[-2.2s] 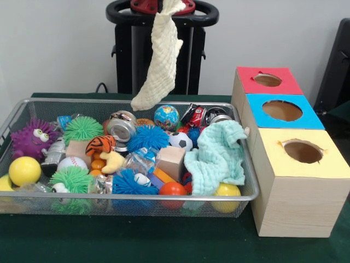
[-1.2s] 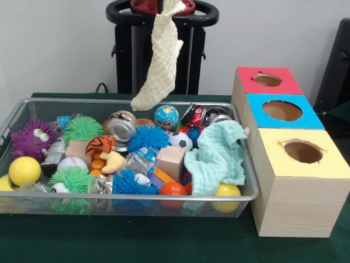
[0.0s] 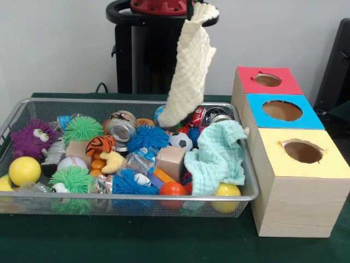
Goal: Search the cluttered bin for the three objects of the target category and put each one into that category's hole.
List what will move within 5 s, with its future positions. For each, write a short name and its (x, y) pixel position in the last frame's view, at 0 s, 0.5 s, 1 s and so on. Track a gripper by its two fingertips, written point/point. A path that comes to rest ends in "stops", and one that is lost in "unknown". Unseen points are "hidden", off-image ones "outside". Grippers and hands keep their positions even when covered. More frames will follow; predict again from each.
cream cloth: (189, 67) (197, 78) (199, 80) (170, 73) (130, 63) (109, 60) (94, 59) (76, 60) (73, 66) (75, 73) (76, 80)
gripper: (194, 22)/(194, 22) (202, 25)/(202, 25) (203, 27)/(203, 27) (171, 25)/(171, 25) (125, 17)/(125, 17) (103, 11)/(103, 11) (89, 8)/(89, 8) (70, 13)/(70, 13) (64, 21)/(64, 21) (68, 28)/(68, 28) (69, 35)/(69, 35)

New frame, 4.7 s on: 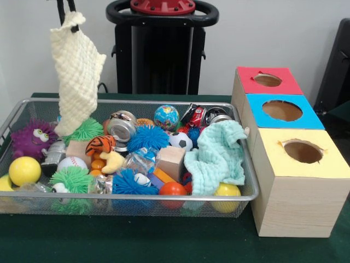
cream cloth: (77, 77) (76, 82) (78, 87) (78, 111) stops
gripper: (68, 31)/(68, 31) (69, 38)/(69, 38) (71, 42)/(71, 42) (83, 41)/(64, 45) (87, 42)/(67, 45) (97, 29)/(76, 33) (156, 27)/(135, 31) (192, 33)/(172, 37) (204, 43)/(185, 46) (207, 50)/(187, 52) (202, 58)/(182, 59)

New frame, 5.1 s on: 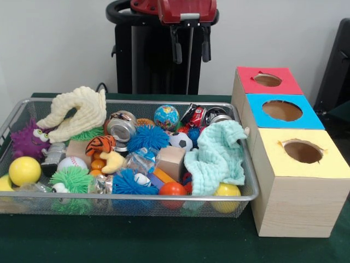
gripper: (201, 60)/(181, 61) (207, 72)/(187, 73) (217, 81)/(198, 83) (218, 89)/(200, 91) (223, 100)/(205, 101) (225, 107)/(208, 108) (226, 110)/(209, 111) (222, 107)/(204, 109) (220, 100)/(201, 101) (226, 92)/(207, 92) (235, 80)/(215, 81)

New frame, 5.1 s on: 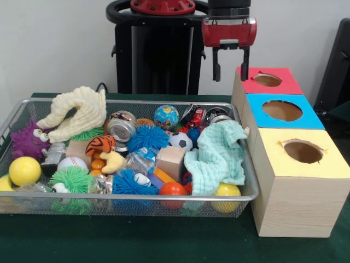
mint green cloth: (215, 159) (215, 159) (215, 159) (215, 159) (215, 159) (215, 159) (215, 159) (214, 162) (212, 164) stops
gripper: (240, 79)/(220, 79) (246, 80)/(226, 80) (245, 92)/(224, 93) (246, 104)/(224, 105) (241, 116)/(220, 117) (234, 123)/(214, 124) (231, 128)/(211, 129) (224, 140)/(205, 141) (222, 144)/(203, 144) (225, 148)/(207, 149) (217, 149)/(217, 149)

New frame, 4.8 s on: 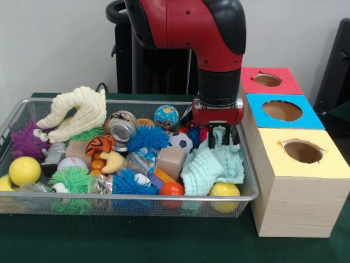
mint green cloth: (212, 165) (212, 165) (205, 160) (187, 149) (162, 138) (145, 130) (130, 124) (110, 114) (100, 111) (94, 109) (91, 106)
striped tiger plush toy: (101, 145) (101, 145) (101, 145) (101, 145) (101, 145) (101, 145) (100, 145) (99, 145) (97, 144) (96, 142) (96, 140)
gripper: (220, 149)/(213, 150) (217, 149)/(217, 149) (204, 137)/(204, 137) (165, 110)/(165, 110) (140, 95)/(140, 95) (124, 90)/(124, 90) (110, 85)/(110, 85) (91, 73)/(91, 73) (77, 69)/(77, 69) (71, 78)/(71, 78) (73, 80)/(73, 80)

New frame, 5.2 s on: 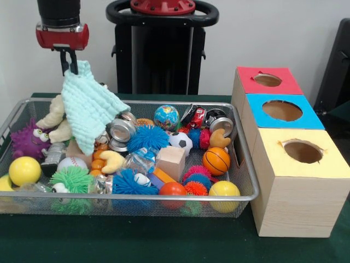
mint green cloth: (90, 105) (81, 100) (77, 99) (78, 100) (83, 110) (85, 113) stops
gripper: (69, 76)/(69, 76) (56, 67)/(56, 67) (55, 65)/(55, 65) (59, 66)/(59, 66) (74, 69)/(56, 70) (77, 69)/(59, 70) (92, 70)/(73, 72) (123, 72)/(104, 74) (134, 72)/(114, 75) (128, 76)/(106, 78) (118, 78)/(94, 80)

